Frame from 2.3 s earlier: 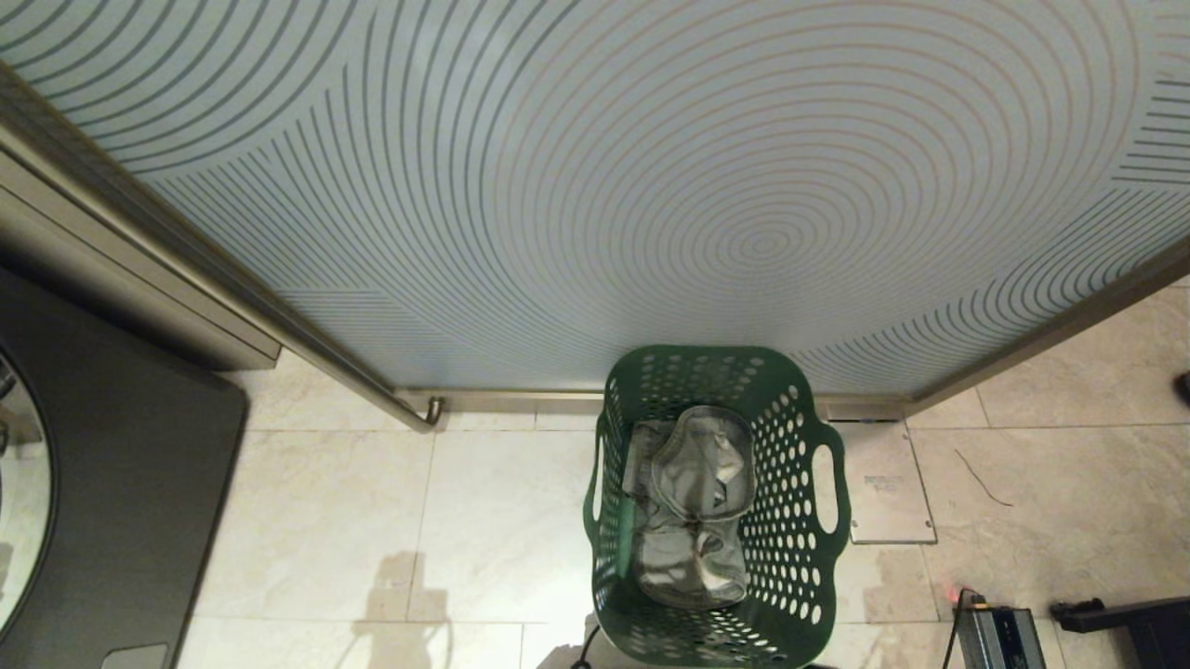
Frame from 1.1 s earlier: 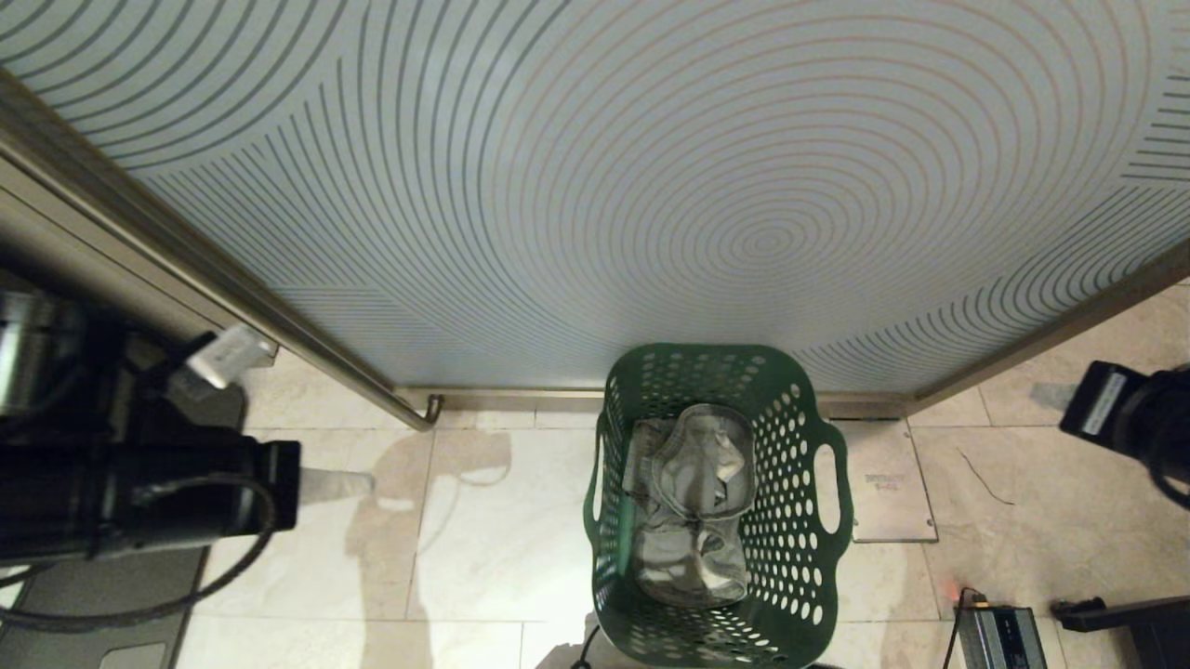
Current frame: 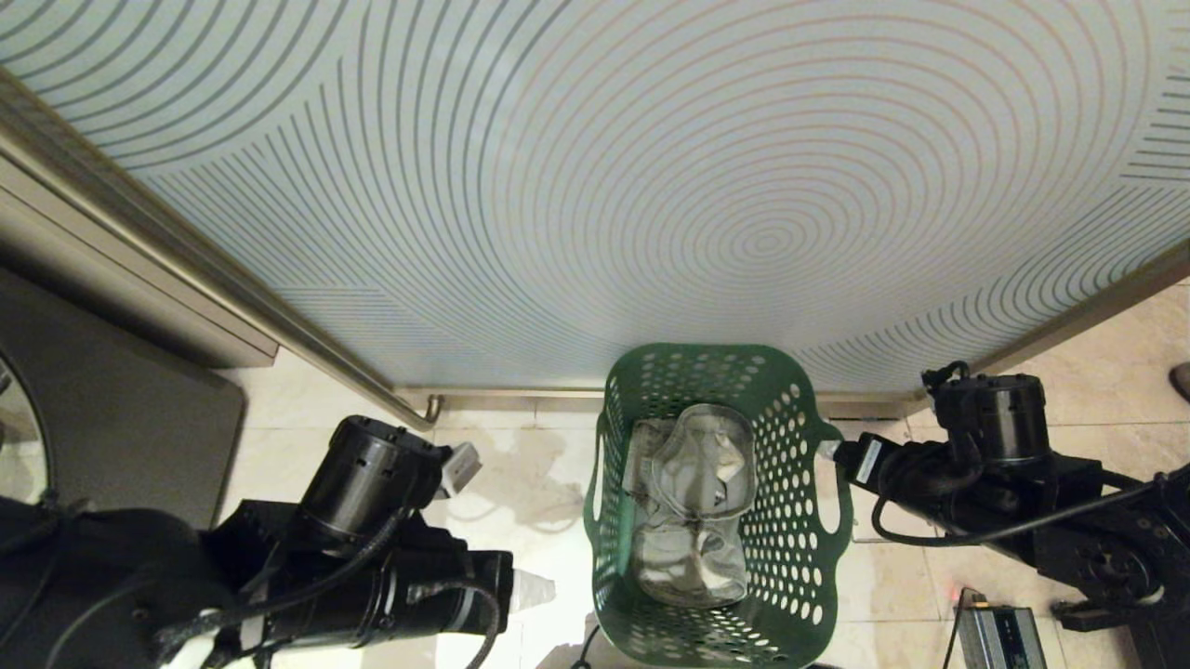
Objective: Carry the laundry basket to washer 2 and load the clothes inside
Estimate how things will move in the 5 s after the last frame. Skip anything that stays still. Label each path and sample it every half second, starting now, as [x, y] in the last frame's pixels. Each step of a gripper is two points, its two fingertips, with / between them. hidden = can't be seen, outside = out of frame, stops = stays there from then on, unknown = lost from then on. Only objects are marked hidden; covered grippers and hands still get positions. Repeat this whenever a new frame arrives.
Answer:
robot's left gripper: [496, 587]/[554, 592] [503, 570]/[582, 580] [521, 550]/[602, 552] [570, 520]/[648, 522] [578, 492]/[653, 501] [568, 470]/[644, 479] [548, 468]/[618, 477] [551, 479]/[619, 489] [555, 483]/[623, 494] [586, 491]/[593, 492] [593, 493]/[600, 494]
robot's right gripper: [826, 445]/[882, 471] [795, 460]/[859, 490] [787, 484]/[858, 513] [786, 492]/[861, 517] [787, 492]/[863, 515] [790, 498]/[868, 521] [772, 421]/[843, 446] [786, 495]/[863, 518] [784, 497]/[861, 519] [811, 508]/[837, 515] [821, 506]/[832, 509]

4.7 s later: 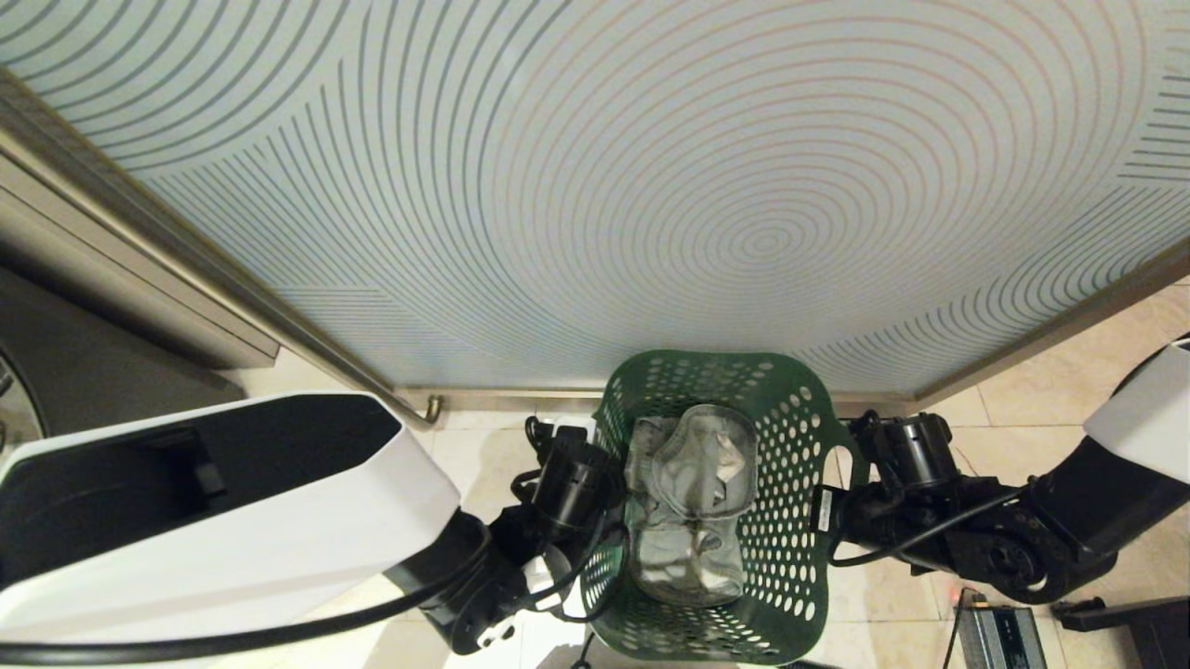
green perforated laundry basket: [712, 507] [716, 508] [721, 516] [717, 521] [717, 522] [718, 522] [720, 520] [720, 519] [722, 528] [723, 540] [716, 563]
robot's left gripper: [587, 491]/[594, 492] [595, 494]/[601, 495] [597, 491]/[604, 492] [590, 503]/[597, 504] [588, 530]/[595, 532] [591, 535]/[598, 536] [591, 533]/[597, 534] [585, 533]/[592, 534] [587, 536]/[594, 538] [586, 540]/[593, 541] [577, 549]/[584, 551]
robot's right gripper: [818, 510]/[830, 513] [827, 510]/[833, 511] [833, 489]/[840, 490] [823, 471]/[830, 472] [829, 469]/[835, 470] [829, 467]/[835, 468] [832, 464]/[839, 465] [834, 463]/[841, 464] [835, 463]/[842, 464] [834, 464]/[841, 465] [810, 469]/[817, 469]

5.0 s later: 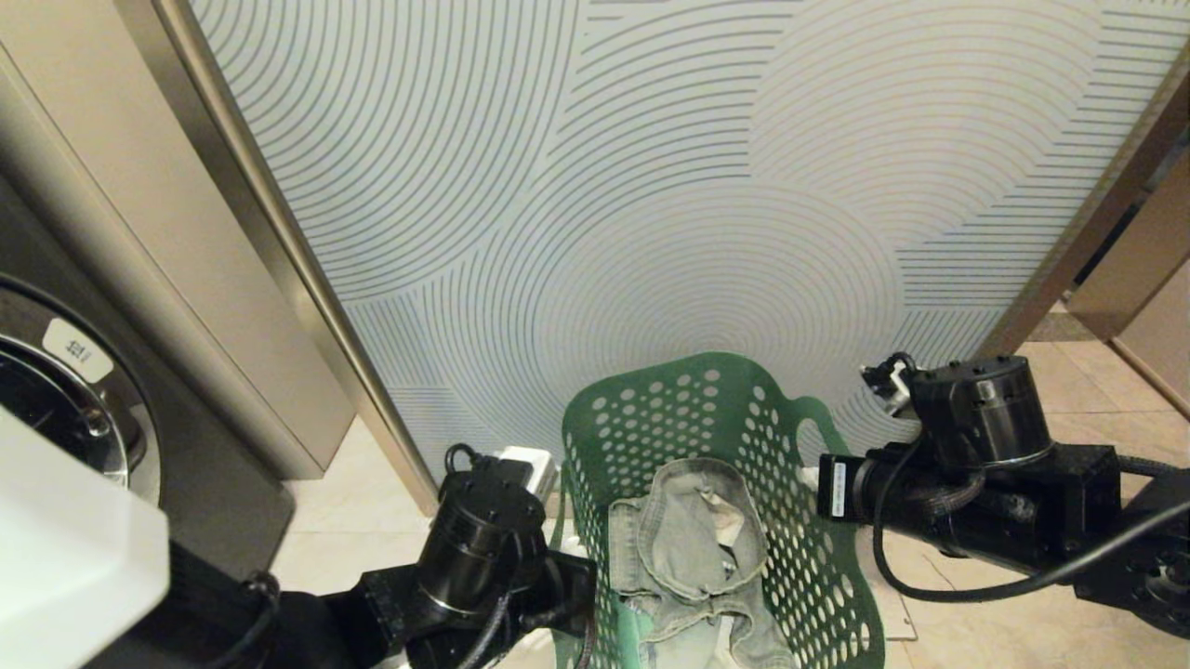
green perforated laundry basket: [716, 563] [704, 554] [701, 555] [699, 567] [701, 572] [702, 577] [703, 581] [703, 585] [705, 592] stops
robot's left gripper: [577, 549]/[584, 551] [582, 543]/[590, 545] [599, 543]/[607, 545] [597, 542]/[605, 544] [595, 544]/[602, 545] [599, 555]/[606, 557] [603, 563]/[611, 565] [603, 565]/[611, 567] [602, 572]/[609, 574] stops
robot's right gripper: [810, 469]/[817, 469] [786, 457]/[793, 457] [759, 462]/[766, 462] [758, 481]/[765, 482] [757, 481]/[764, 481] [757, 486]/[765, 487] [764, 501]/[771, 501] [765, 506]/[772, 505] [766, 511]/[773, 510] stops

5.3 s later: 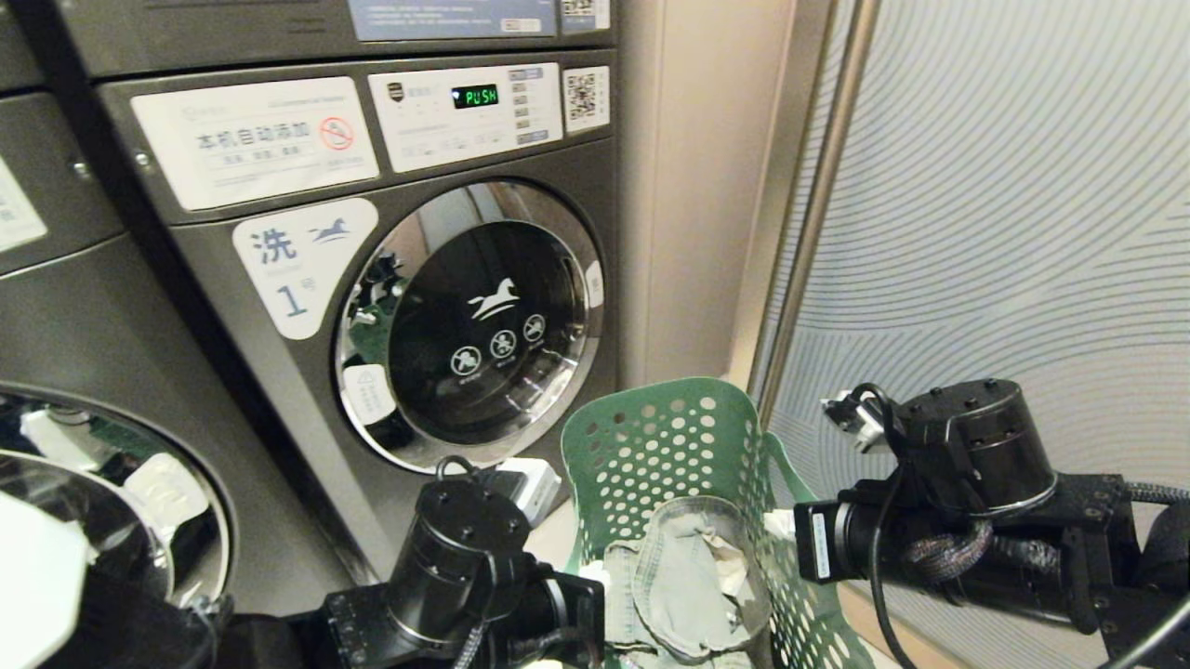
green perforated laundry basket: [707, 595] [707, 595] [708, 596] [710, 600] [717, 606] [724, 611] [730, 615] [741, 605] [760, 583] [782, 581] [790, 582]
robot's left gripper: [601, 574]/[608, 576] [600, 575]/[608, 577] [602, 580]/[610, 582] [602, 582]/[610, 584] [611, 590]/[619, 593] [647, 623]/[655, 627] [649, 632]/[657, 635] [649, 582]/[657, 584] [673, 547]/[681, 549] [705, 537]/[712, 539] [706, 547]/[713, 549]
robot's right gripper: [769, 514]/[776, 514] [769, 513]/[776, 512] [772, 517]/[780, 516] [774, 520]/[782, 519] [781, 528]/[788, 527] [791, 530]/[798, 529] [790, 529]/[797, 528] [790, 527]/[798, 526] [813, 511]/[820, 511] [830, 517]/[837, 517] [832, 510]/[840, 510]

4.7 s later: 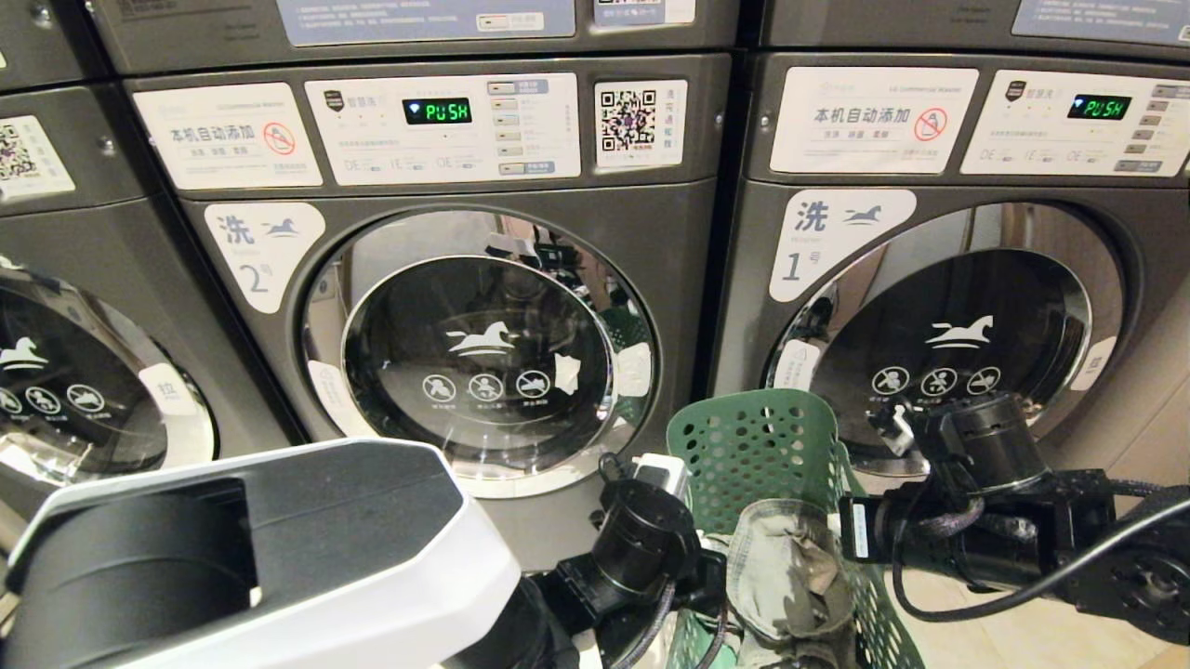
green perforated laundry basket: [788, 582] [791, 583] [795, 584] [802, 584] [809, 585] [811, 575] [812, 566] [811, 559] stops
robot's left gripper: [704, 542]/[711, 544] [707, 548]/[714, 550] [728, 551]/[735, 554] [739, 556]/[747, 559] [749, 561]/[756, 563] [762, 569]/[769, 571] [771, 582]/[778, 585] [768, 590]/[775, 593] stops
robot's right gripper: [833, 515]/[840, 516] [832, 513]/[840, 514] [834, 522]/[841, 522] [846, 529]/[853, 529] [856, 533]/[863, 534] [860, 532]/[867, 533] [861, 532]/[868, 533] [865, 546]/[872, 546] [871, 559]/[878, 560] [876, 573]/[883, 574] [877, 571]/[885, 572]

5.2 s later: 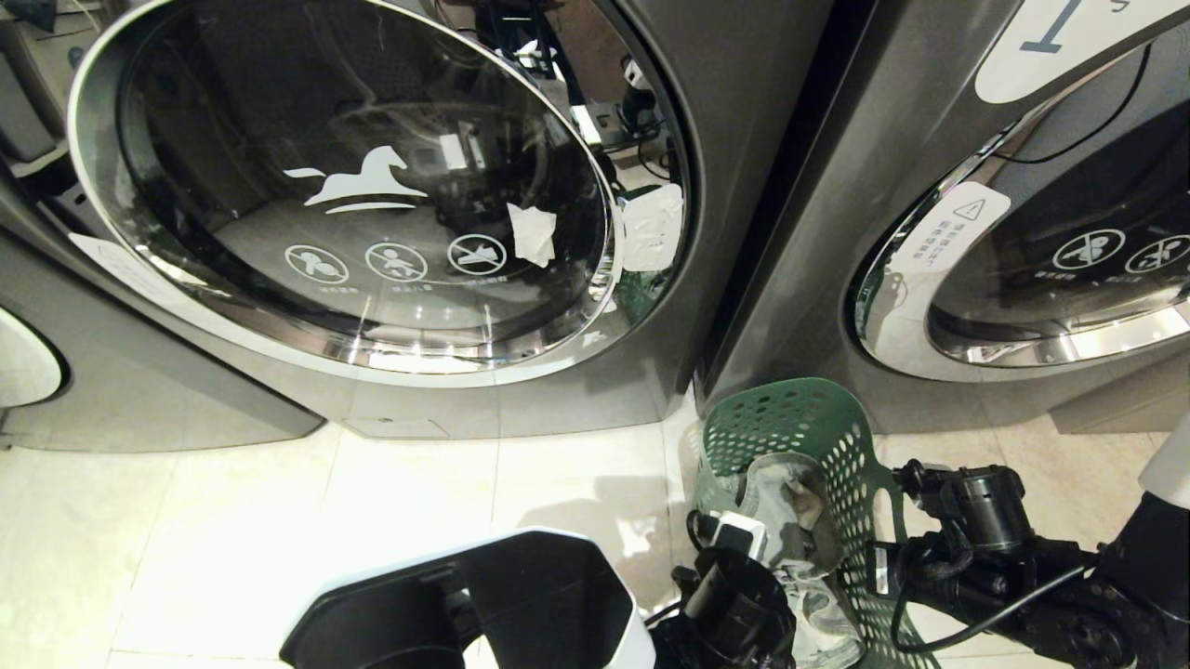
robot's left gripper: [768, 595]/[775, 599] [750, 585]/[800, 608] [709, 586]/[779, 626] [684, 543]/[757, 579] [670, 515]/[747, 546] [634, 491]/[716, 519] [619, 470]/[703, 491] [641, 483]/[669, 490] [541, 395]/[544, 395] [315, 386]/[319, 386] [143, 466]/[148, 466]
robot's right gripper: [873, 559]/[881, 560] [862, 567]/[913, 573] [844, 558]/[916, 565] [854, 555]/[939, 564] [861, 553]/[951, 564] [880, 556]/[974, 566] [935, 579]/[952, 580] [952, 583]/[956, 583] [934, 569]/[938, 569] [909, 579]/[912, 579] [1024, 591]/[1028, 590]

